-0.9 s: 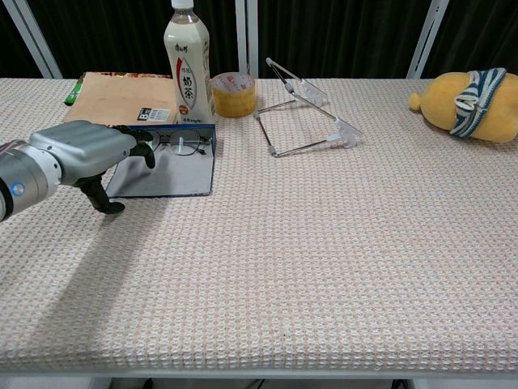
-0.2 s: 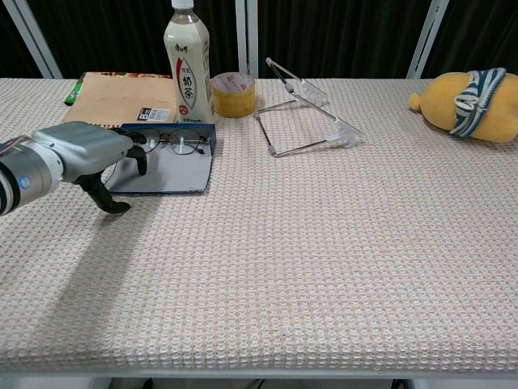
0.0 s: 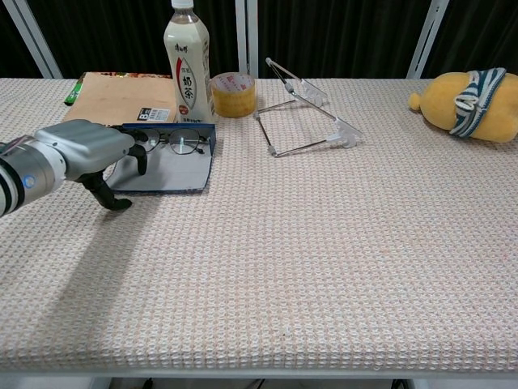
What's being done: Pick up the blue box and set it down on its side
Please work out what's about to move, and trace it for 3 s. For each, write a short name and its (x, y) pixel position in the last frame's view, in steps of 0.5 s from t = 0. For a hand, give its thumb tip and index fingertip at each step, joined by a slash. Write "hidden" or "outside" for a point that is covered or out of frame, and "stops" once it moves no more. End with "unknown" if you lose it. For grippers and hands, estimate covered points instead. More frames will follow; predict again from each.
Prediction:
blue glasses box: (163, 159) (162, 158) (145, 163) (129, 172) (146, 172) (154, 171) (154, 172)
silver and black robot hand: (130, 203)/(142, 173) (133, 180)/(143, 157) (112, 163)/(120, 146) (95, 157)/(101, 143) (119, 152)/(125, 139) (138, 156)/(148, 109) (124, 163)/(133, 82)

